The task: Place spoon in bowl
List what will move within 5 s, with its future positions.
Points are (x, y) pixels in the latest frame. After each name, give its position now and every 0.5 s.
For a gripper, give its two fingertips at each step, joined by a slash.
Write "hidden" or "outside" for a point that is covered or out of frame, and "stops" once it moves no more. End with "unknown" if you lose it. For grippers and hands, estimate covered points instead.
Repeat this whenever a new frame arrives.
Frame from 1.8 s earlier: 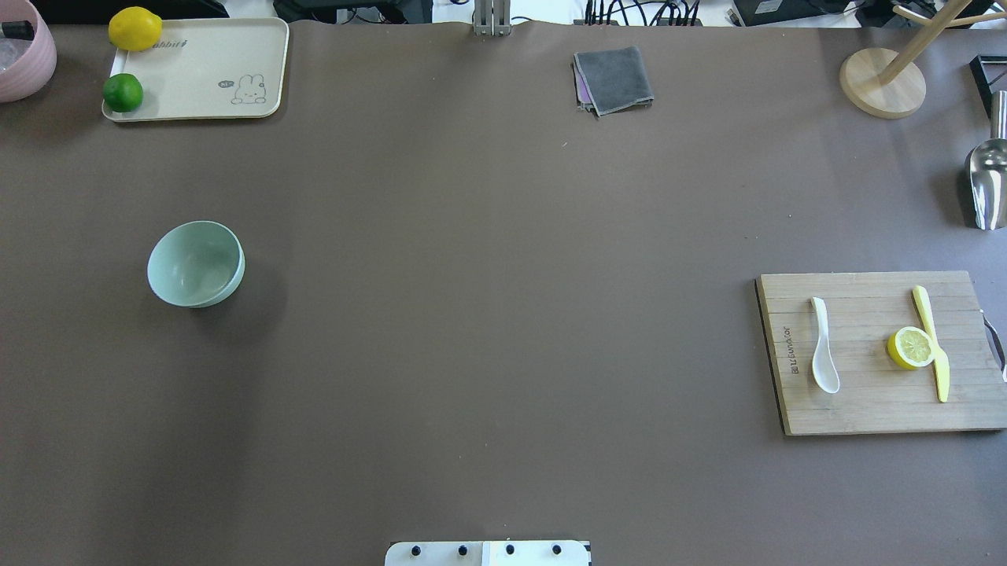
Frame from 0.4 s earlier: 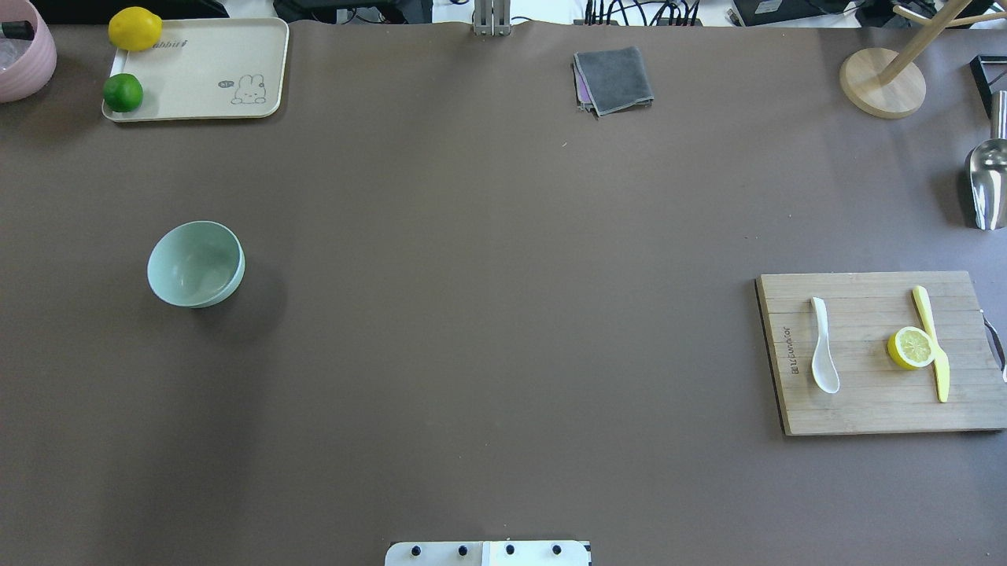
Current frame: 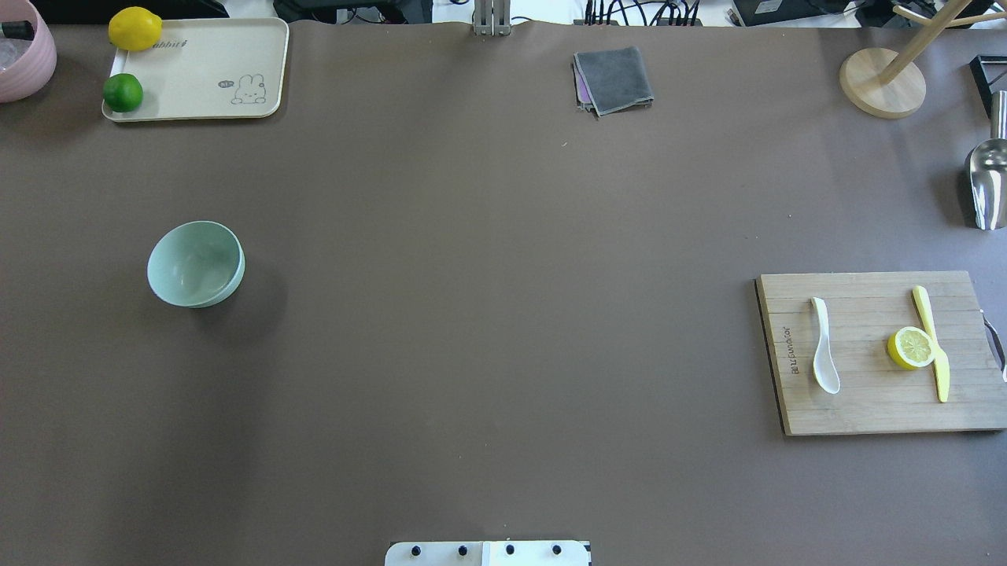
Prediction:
robot's left gripper: outside outside outside outside outside (11, 237)/(63, 250) (84, 244)/(130, 259) (127, 245)/(167, 260) (145, 251)/(170, 260) (151, 253)/(169, 259) (172, 248)/(173, 249)
robot's right gripper: outside outside outside outside outside (934, 271)/(981, 263) (873, 279)/(920, 269) (861, 285)/(907, 274) stops

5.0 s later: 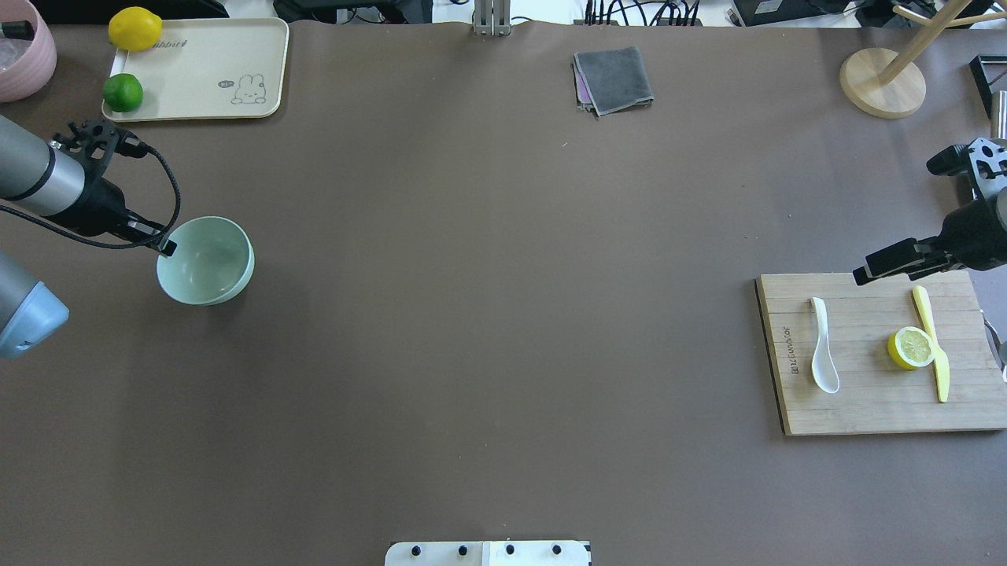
mint green bowl: (206, 261) (298, 283) (389, 304) (479, 325) (493, 328) (494, 333) stops
white soup spoon: (823, 349) (823, 349) (823, 349) (823, 349) (823, 349) (823, 349) (823, 349) (823, 349) (822, 348) (819, 346) (720, 336)
robot's left gripper: (172, 248)/(174, 249) (243, 241)/(245, 241) (364, 294)/(366, 294) (433, 322)/(436, 322) (448, 325)/(451, 325) (450, 332)/(453, 332) (449, 337)/(452, 337) (431, 326)/(452, 327) (401, 321)/(459, 325) (388, 303)/(447, 307) (268, 277)/(326, 288)
robot's right gripper: (856, 279)/(905, 274) (832, 284)/(887, 289) (818, 304)/(873, 310) (811, 313)/(866, 321) (801, 309)/(854, 319) (801, 316)/(850, 325) (801, 321)/(845, 329) (803, 325)/(841, 332) (807, 329)/(832, 333) (809, 329)/(819, 330) (747, 302)/(758, 304)

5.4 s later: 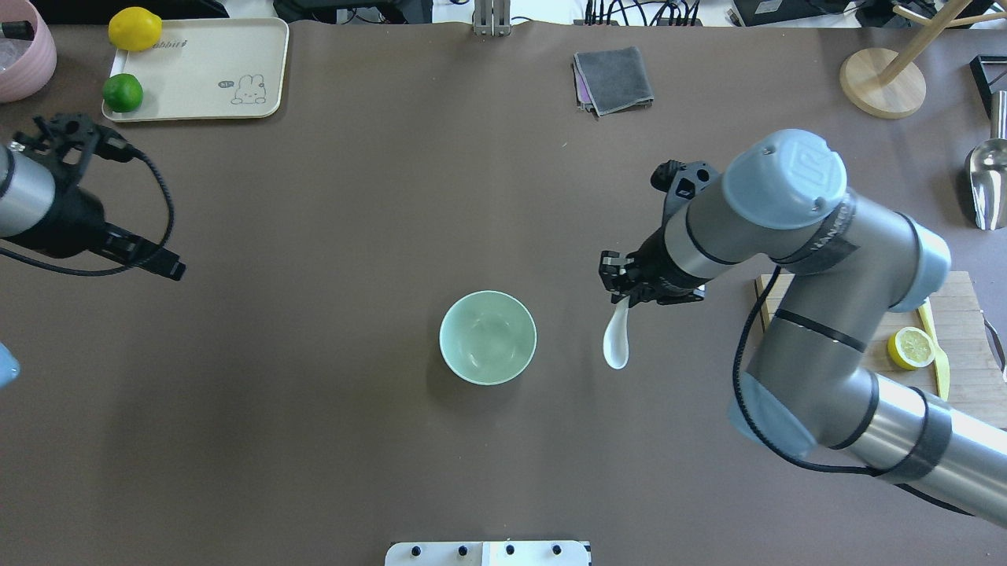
white soup spoon: (618, 325) (574, 325) (529, 324) (497, 324) stops
robot's left gripper: (123, 250)/(179, 271) (13, 228)/(65, 253) (11, 224)/(62, 250) (10, 223)/(62, 248) outside outside outside outside outside outside outside
robot's right gripper: (616, 298)/(626, 300) (511, 301)/(521, 304) (494, 307)/(506, 310) (530, 278)/(584, 295) (701, 252)/(762, 265) (877, 231)/(938, 229) (981, 226)/outside outside stops

